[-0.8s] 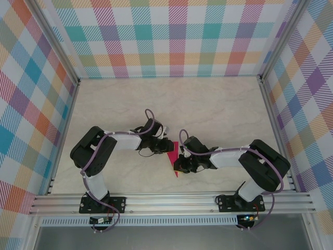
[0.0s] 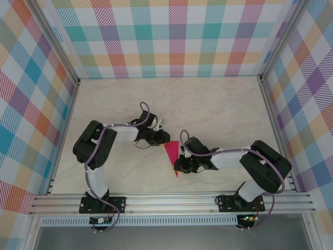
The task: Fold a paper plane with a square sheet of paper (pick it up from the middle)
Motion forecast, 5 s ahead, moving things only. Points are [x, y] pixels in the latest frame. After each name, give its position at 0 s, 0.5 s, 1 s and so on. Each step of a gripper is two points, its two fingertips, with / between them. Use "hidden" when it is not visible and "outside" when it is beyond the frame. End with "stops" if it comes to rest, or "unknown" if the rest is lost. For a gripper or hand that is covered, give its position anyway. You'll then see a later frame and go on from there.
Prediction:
robot's left gripper: [168, 142]/[170, 141] [164, 134]/[167, 133] [172, 148]/[175, 148] [173, 153]/[175, 153] [172, 153]/[175, 152] [163, 146]/[174, 146] [161, 152]/[171, 151] [159, 154]/[162, 154] stops
robot's right gripper: [174, 170]/[175, 170] [174, 170]/[175, 170] [173, 169]/[174, 170] [172, 170]/[173, 171] [176, 173]/[179, 174] [193, 164]/[201, 167] [191, 165]/[200, 168] [177, 161]/[186, 163] [170, 158]/[178, 160] [167, 158]/[175, 160] [166, 161]/[173, 162]

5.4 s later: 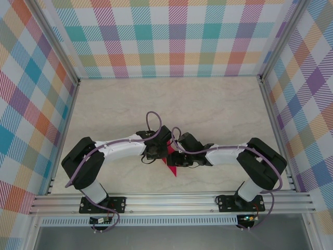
red folded paper plane: [169, 156] [168, 155] [172, 145] [176, 142] stops
robot's left gripper: [160, 154]/[161, 154] [159, 154]/[160, 154] [150, 144]/[158, 143] [136, 148]/[145, 145] [134, 149]/[143, 146] [133, 148]/[142, 146] [108, 141]/[127, 134] [92, 134]/[110, 128] [102, 125]/[119, 121] [107, 125]/[124, 123] [107, 124]/[124, 123]
robot's right gripper: [167, 163]/[173, 163] [167, 162]/[169, 162] [174, 150]/[175, 150] [175, 149]/[178, 149] [174, 150]/[178, 149] [172, 143]/[181, 143] [212, 123]/[230, 127] [228, 124]/[246, 127] [221, 120]/[239, 120] stops

